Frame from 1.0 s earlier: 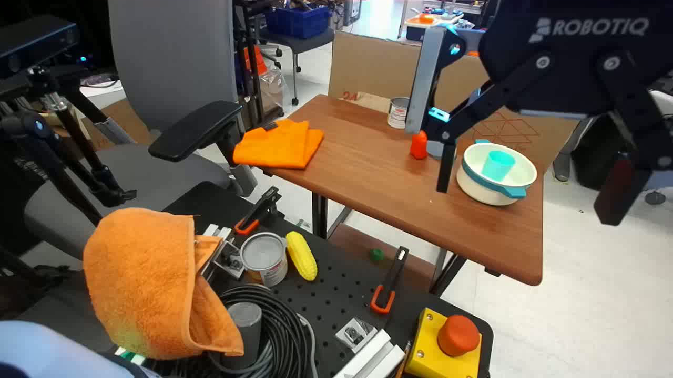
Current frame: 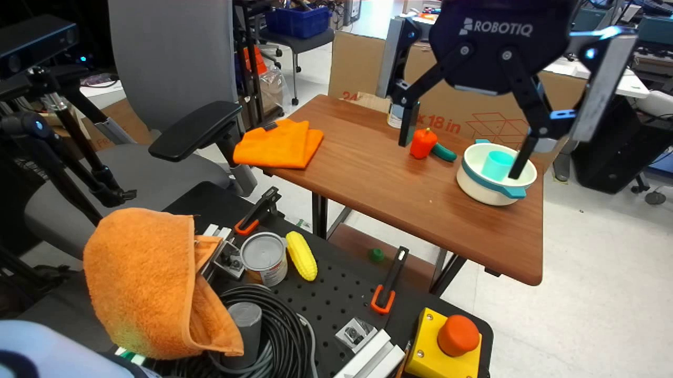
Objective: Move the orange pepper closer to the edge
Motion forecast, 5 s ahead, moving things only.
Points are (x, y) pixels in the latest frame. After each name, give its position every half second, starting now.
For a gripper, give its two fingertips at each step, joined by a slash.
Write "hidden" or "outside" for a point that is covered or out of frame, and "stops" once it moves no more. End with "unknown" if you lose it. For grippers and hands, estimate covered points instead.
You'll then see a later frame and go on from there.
orange bell pepper: (423, 144) (423, 144) (423, 144) (423, 144) (423, 144) (423, 144) (423, 144) (420, 140) (419, 142) (415, 163) (410, 187)
gripper: (513, 172)/(413, 145) (487, 107)/(424, 86) (477, 126)/(433, 106) (453, 132)/(415, 116) (445, 143)/(408, 128) (441, 148)/(406, 133) (439, 148)/(408, 136) (425, 144)/(408, 138) (427, 145)/(404, 139) (441, 175)/(414, 171) (422, 192)/(397, 187)

